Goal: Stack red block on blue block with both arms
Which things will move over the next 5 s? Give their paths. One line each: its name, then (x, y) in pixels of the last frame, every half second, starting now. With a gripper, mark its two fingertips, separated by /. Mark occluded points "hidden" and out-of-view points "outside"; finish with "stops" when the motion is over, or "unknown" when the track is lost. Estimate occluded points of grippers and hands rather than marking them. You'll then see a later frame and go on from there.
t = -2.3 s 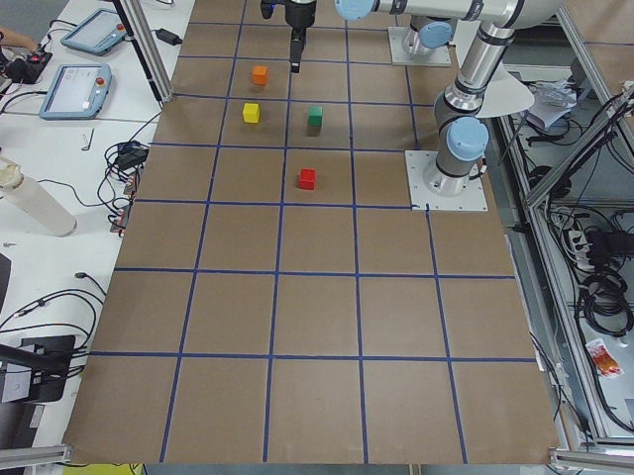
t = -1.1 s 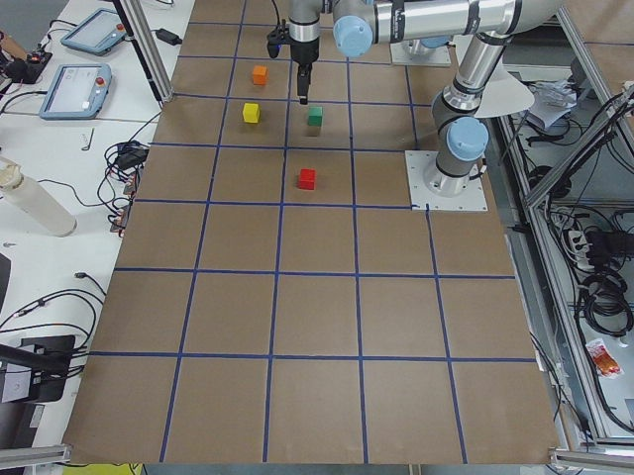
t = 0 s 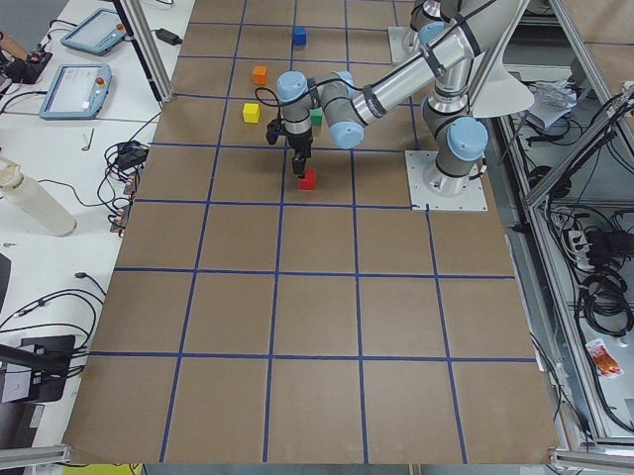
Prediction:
red block: (307, 179) (307, 179) (305, 177) (296, 164) (282, 131) (275, 108) (278, 103) (281, 99) (282, 97) stops
robot's left gripper: (303, 178)/(308, 159) (303, 189)/(308, 170) (303, 188)/(307, 175) (290, 172)/(293, 161) (276, 138)/(278, 127) (271, 111)/(272, 101) (274, 107)/(275, 97) (279, 105)/(280, 96) (282, 101)/(284, 90) (267, 103)/(271, 84) (284, 99)/(289, 79)
robot's right gripper: outside outside outside outside outside (311, 0)/outside (312, 0)/outside (312, 0)/outside (312, 0)/outside (311, 1)/outside (311, 9)/outside

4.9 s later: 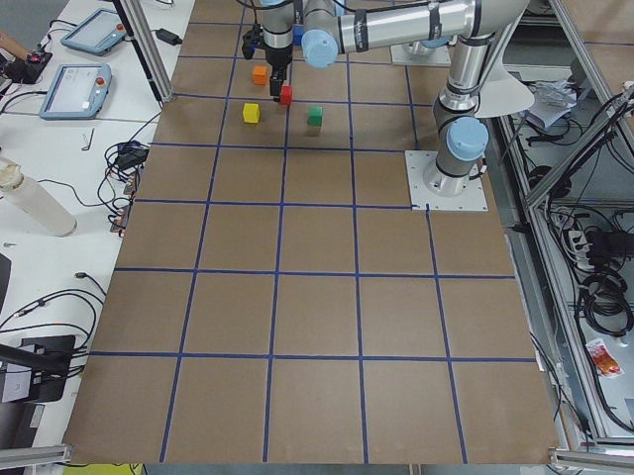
red block: (284, 95) (284, 95) (284, 95) (284, 95) (284, 95) (284, 95) (284, 95) (284, 96) (284, 96) (288, 78) (293, 56)
robot's left gripper: (278, 102)/(283, 81) (303, 80)/(307, 60) (305, 73)/(309, 51) (307, 74)/(310, 54) stops
robot's right gripper: (311, 7)/outside (309, 22)/(310, 10) (300, 46)/(299, 35) (296, 70)/(296, 58) (293, 87)/(296, 74) (295, 92)/(299, 79) (291, 98)/(296, 84) (290, 103)/(294, 89) (288, 104)/(292, 93) (288, 97)/(291, 88) (293, 65)/(297, 57)

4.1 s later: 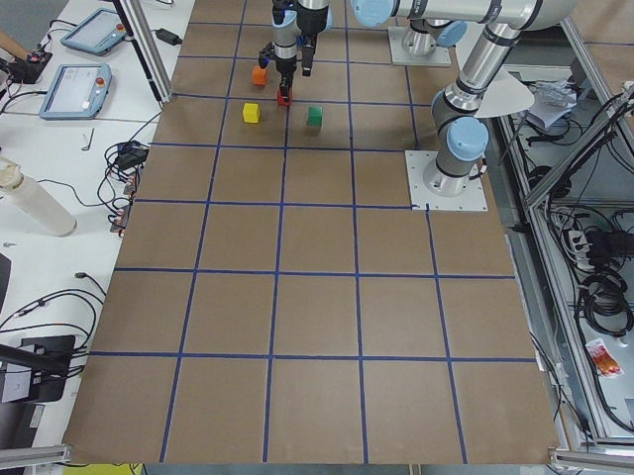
red block: (284, 96) (289, 74) (294, 52) (298, 34) (299, 28) (300, 22) (300, 18) (300, 21) stops
robot's right gripper: (288, 103)/(291, 94) (288, 91)/(291, 83) (296, 59)/(299, 50) (304, 36)/(305, 27) (307, 27)/(307, 19) (305, 21)/(304, 14) (306, 21)/(304, 14) (302, 26)/(301, 19) stops

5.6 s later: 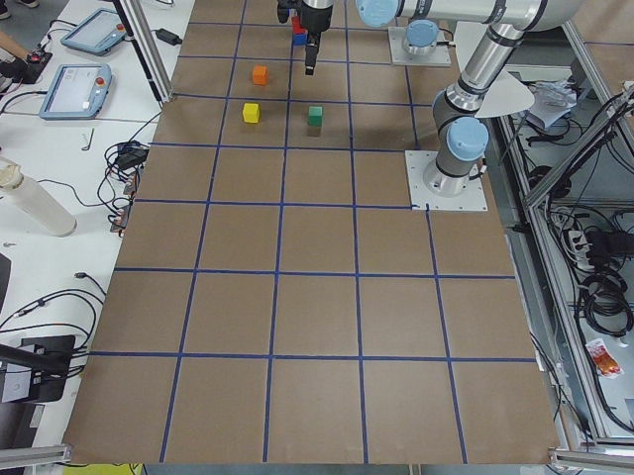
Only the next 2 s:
robot's right gripper: (304, 30)/(302, 24) (304, 30)/(302, 19) (304, 10)/outside outside outside

